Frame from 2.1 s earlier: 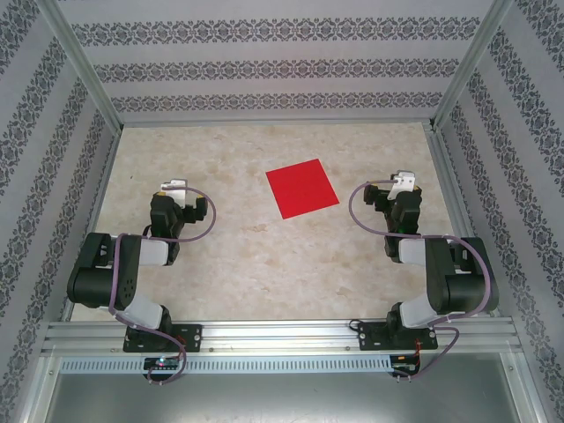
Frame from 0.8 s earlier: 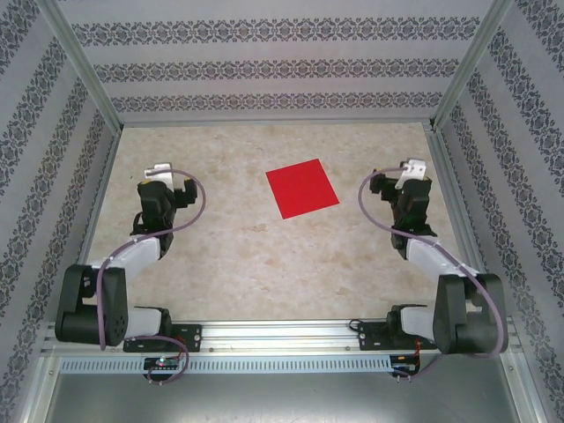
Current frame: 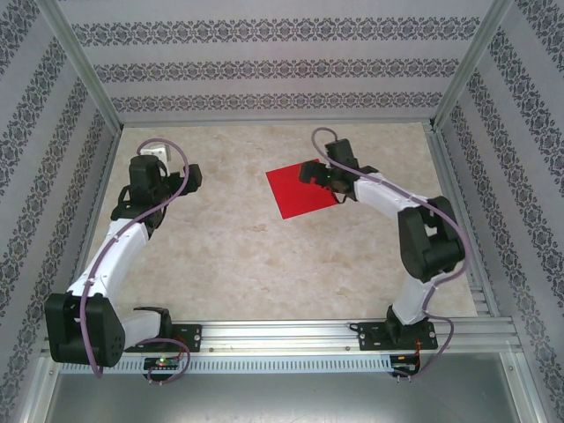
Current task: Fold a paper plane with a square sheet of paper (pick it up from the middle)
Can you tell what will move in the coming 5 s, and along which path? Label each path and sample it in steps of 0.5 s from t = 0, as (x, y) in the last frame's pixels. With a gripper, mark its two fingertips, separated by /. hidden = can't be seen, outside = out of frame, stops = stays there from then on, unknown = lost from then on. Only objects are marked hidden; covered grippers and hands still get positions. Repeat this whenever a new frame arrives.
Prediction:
red paper sheet: (301, 188) (301, 188) (288, 202) (283, 233) (283, 235) (283, 235) (283, 235) (280, 232) (263, 219) (266, 216) (275, 216)
robot's left gripper: (163, 176)/(193, 170) (166, 178)/(196, 172) (170, 179)/(200, 173) (167, 182)/(197, 175) (164, 180)/(194, 172) (164, 181)/(195, 174) (164, 182)/(195, 174) (164, 182)/(195, 174) (168, 183)/(197, 174) (191, 195)/(217, 185) (222, 207)/(242, 197)
robot's right gripper: (305, 174)/(331, 181) (275, 185)/(301, 189) (262, 210)/(289, 210) (266, 234)/(295, 228) (272, 233)/(295, 217) (275, 243)/(296, 228) (276, 242)/(295, 228) (278, 239)/(293, 229) (258, 219)/(265, 219) (264, 214)/(276, 216) (279, 210)/(293, 211)

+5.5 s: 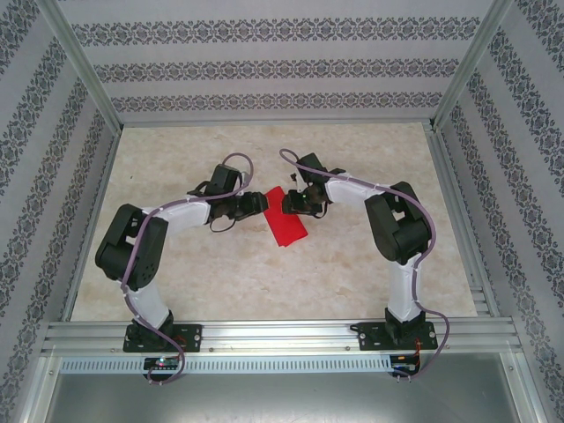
robot's left gripper: (255, 211)/(266, 206) (259, 206)/(268, 202) (259, 206)/(267, 202) (256, 205)/(264, 201) (259, 203)/(264, 200) (270, 205)/(271, 204) (271, 210)/(271, 210) stops
robot's right gripper: (285, 211)/(296, 212) (286, 211)/(298, 212) (285, 210)/(297, 212) (284, 211)/(298, 212) (284, 212)/(298, 212) (284, 212)/(298, 213) (284, 212)/(298, 213) (283, 211)/(297, 212) (285, 194)/(291, 195) (278, 209)/(279, 209) (288, 210)/(288, 210)

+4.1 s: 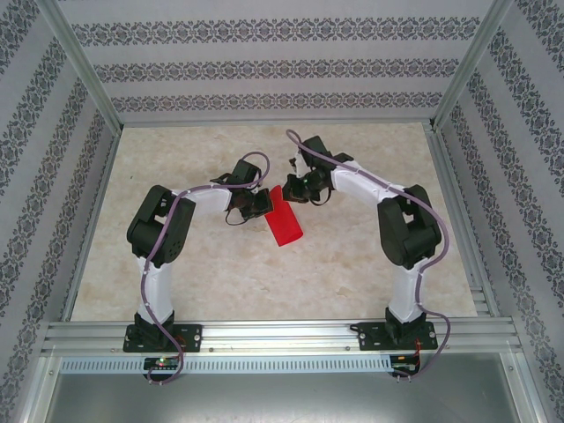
robot's right gripper: (284, 199)/(285, 200) (279, 210)/(279, 210) (290, 211)/(290, 211) (297, 208)/(297, 208) (277, 205)/(277, 205) (288, 201)/(288, 201) (280, 192)/(280, 192) (279, 192)/(279, 192) (284, 183)/(284, 183) (277, 200)/(277, 200) (288, 197)/(288, 197)

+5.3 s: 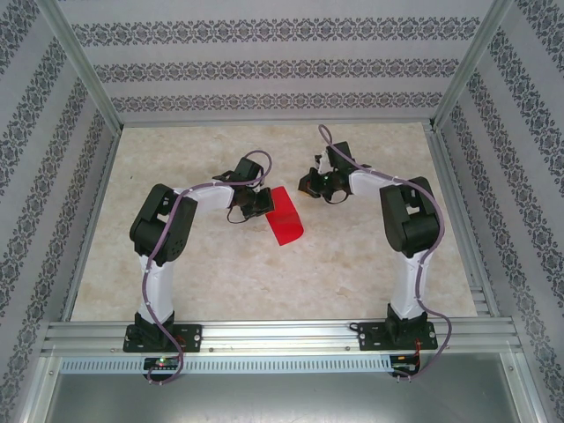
robot's left gripper: (270, 212)/(270, 212) (270, 212)/(270, 212) (270, 212)/(270, 212) (271, 212)/(271, 212) (271, 212)/(271, 212) (271, 212)/(271, 212) (271, 212)/(272, 212) (272, 212)/(272, 211) (275, 213)/(275, 213) (295, 212)/(295, 212) (294, 213)/(295, 213)
robot's right gripper: (297, 190)/(297, 190) (285, 217)/(285, 217) (289, 223)/(289, 223) (307, 233)/(307, 233) (292, 201)/(292, 201) (287, 213)/(287, 213) (304, 231)/(304, 231) (302, 219)/(302, 219) (296, 229)/(296, 229) (293, 231)/(293, 231) (294, 234)/(294, 234)

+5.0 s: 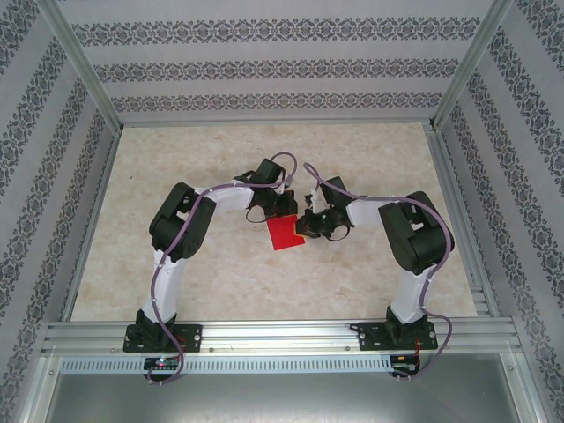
red paper sheet: (283, 220) (284, 220) (286, 223) (288, 226) (288, 227) (289, 229) (289, 231) (268, 229) stops
robot's left gripper: (294, 213)/(295, 213) (294, 213)/(295, 213) (295, 213)/(295, 213) (297, 213)/(297, 213) (297, 207)/(297, 207) (289, 199)/(290, 199) (277, 178)/(278, 178) (276, 193)/(276, 193) (275, 205)/(275, 204) (273, 206)/(273, 206) (273, 198)/(277, 196)
robot's right gripper: (294, 234)/(294, 234) (294, 227)/(294, 227) (298, 232)/(298, 232) (301, 236)/(301, 237) (302, 237)/(302, 237) (302, 238)/(302, 238) (302, 240)/(302, 240) (281, 237)/(281, 237) (281, 236)/(281, 236) (285, 243)/(285, 243) (293, 245)/(296, 245)

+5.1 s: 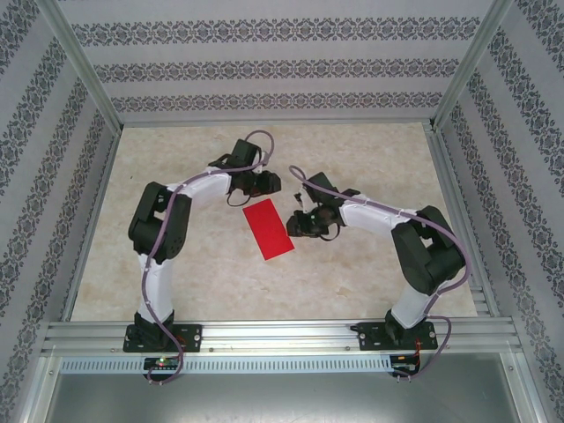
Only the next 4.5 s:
robot's left gripper: (269, 190)/(278, 188) (201, 200)/(214, 190) (197, 209)/(212, 197) (203, 214)/(218, 202) (205, 220)/(219, 208) (205, 220)/(219, 208) (205, 220)/(219, 208) (205, 220)/(219, 208) (210, 219)/(224, 208) (241, 223)/(251, 214)
robot's right gripper: (288, 235)/(296, 235) (262, 234)/(285, 226) (262, 242)/(284, 232) (268, 238)/(284, 233) (259, 238)/(281, 229) (258, 255)/(280, 243) (265, 251)/(280, 243) (262, 253)/(281, 243) (268, 249)/(281, 243) (267, 245)/(279, 243)

